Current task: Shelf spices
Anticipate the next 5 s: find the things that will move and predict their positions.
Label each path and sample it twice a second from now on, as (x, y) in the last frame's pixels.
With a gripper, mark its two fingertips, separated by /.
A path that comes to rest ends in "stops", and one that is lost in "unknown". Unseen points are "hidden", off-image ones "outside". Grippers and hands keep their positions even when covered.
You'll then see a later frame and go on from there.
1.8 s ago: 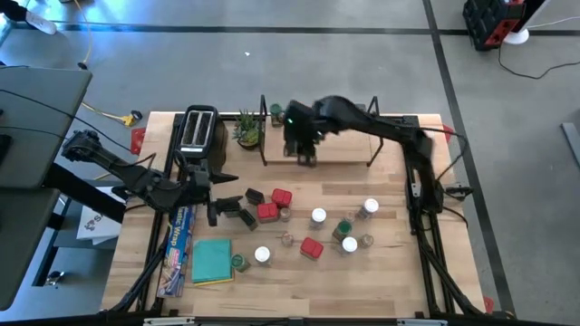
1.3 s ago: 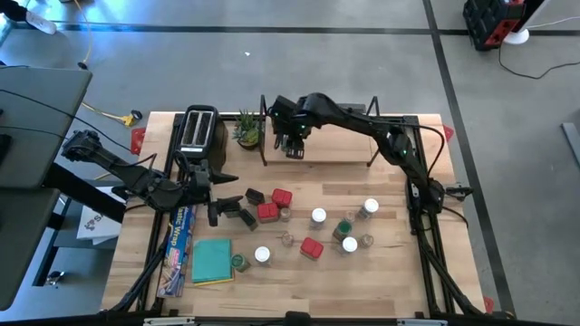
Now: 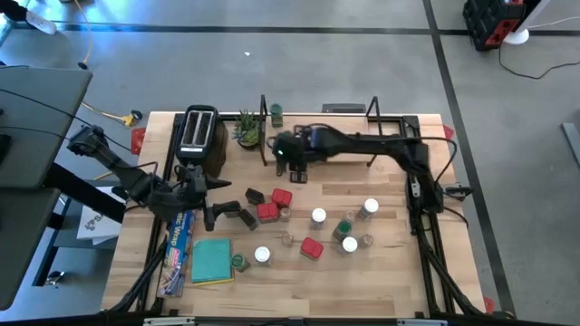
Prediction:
green-lidded spice jar: hidden (287, 142) (287, 142) (287, 142) (285, 140) (284, 138) (282, 137) (280, 136) stops
robot's right gripper: (295, 160)/(296, 150) (299, 161)/(303, 154) (289, 153)/(295, 142) (279, 144)/(291, 131) (277, 139)/(284, 132) (276, 134)/(281, 125) (275, 136)/(279, 126) (272, 131)/(277, 115) (277, 164)/(278, 151) (277, 148)/(278, 146) (280, 141)/(281, 139)

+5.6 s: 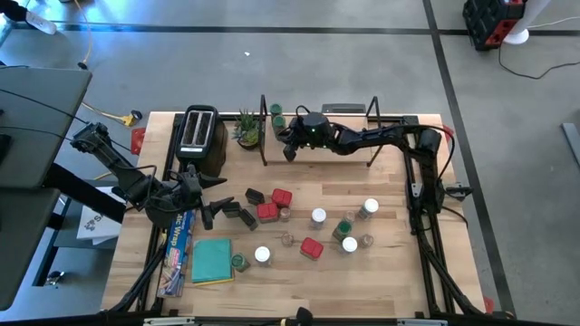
robot's right gripper: (276, 138)/(277, 136) (289, 130)/(291, 129) (287, 132)/(289, 131) (285, 131)/(287, 130) (282, 137)/(284, 136) (277, 138)/(278, 136) (268, 136)/(270, 134) (272, 143)/(274, 141) (274, 139)/(276, 137) (273, 136)/(275, 134) (273, 135)/(275, 133)

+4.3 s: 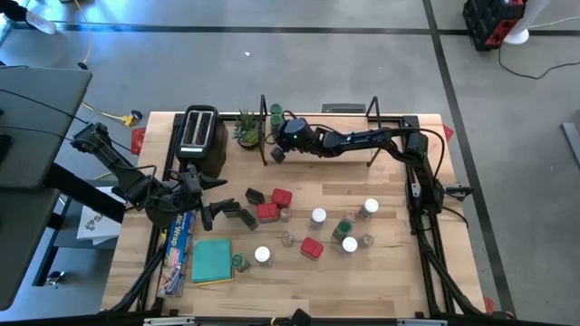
green-lidded spice jar: (240, 263) (240, 263) (240, 263) (240, 263) (240, 263) (240, 263) (240, 263) (240, 263) (241, 263) (246, 237) (273, 172)
robot's left gripper: (228, 181)/(234, 198) (228, 181)/(234, 198) (228, 182)/(234, 199) (227, 183)/(233, 200) (225, 237)/(218, 257) (236, 251)/(229, 270) (243, 249)/(235, 269) (246, 252)/(237, 271) (247, 255)/(240, 270) (252, 227)/(250, 241) (280, 158)/(283, 170)
robot's right gripper: (274, 138)/(275, 136) (273, 135)/(275, 134) (272, 141)/(274, 139) (277, 199)/(277, 196) (286, 225)/(286, 219) (287, 228)/(287, 217) (287, 231)/(287, 220) (288, 233)/(288, 222) (288, 234)/(288, 223) (301, 227)/(302, 215) (317, 218)/(320, 207)

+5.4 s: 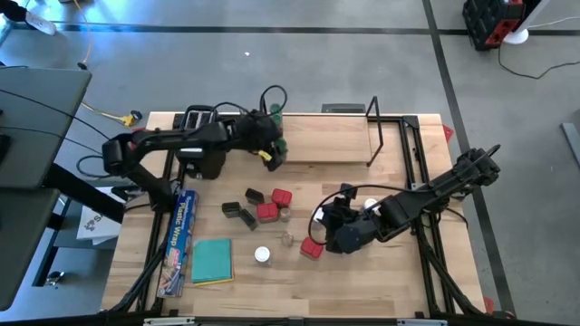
robot's left gripper: (282, 140)/(286, 149) (280, 131)/(286, 142) (281, 125)/(287, 136) (280, 131)/(282, 136) (279, 131)/(280, 133) (280, 137)/(281, 139) (276, 132)/(276, 135) (274, 127)/(275, 129) (268, 133)/(268, 135) (246, 175)/(246, 175) (244, 179)/(244, 179)
robot's right gripper: (318, 218)/(321, 207) (318, 218)/(320, 207) (317, 218)/(320, 207) (317, 218)/(320, 207) (317, 218)/(320, 207) (317, 218)/(320, 207) (317, 219)/(320, 207) (317, 219)/(320, 207) (320, 225)/(323, 213) (342, 233)/(345, 221) (337, 233)/(344, 215)

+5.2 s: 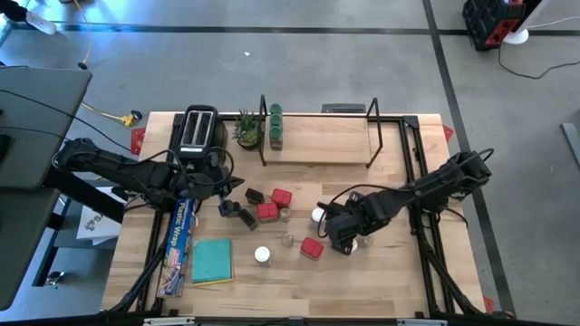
robot's right gripper: (337, 235)/(343, 217) (339, 235)/(346, 218) (340, 229)/(345, 218) (323, 187)/(326, 175) (288, 158)/(288, 147) (280, 156)/(279, 146) (277, 156)/(277, 145) (278, 153)/(277, 142) stops

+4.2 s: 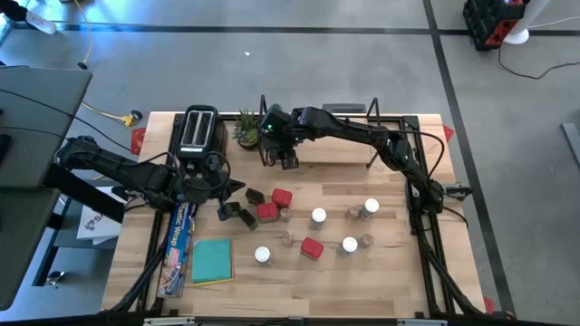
robot's right gripper: (278, 153)/(276, 142) (278, 151)/(276, 140) (278, 152)/(275, 138) (278, 148)/(276, 135) (284, 147)/(282, 133) (283, 179)/(282, 173) (273, 171)/(273, 171) (278, 163)/(278, 163) (284, 159)/(284, 159) (275, 161)/(275, 161) (279, 158)/(279, 158)

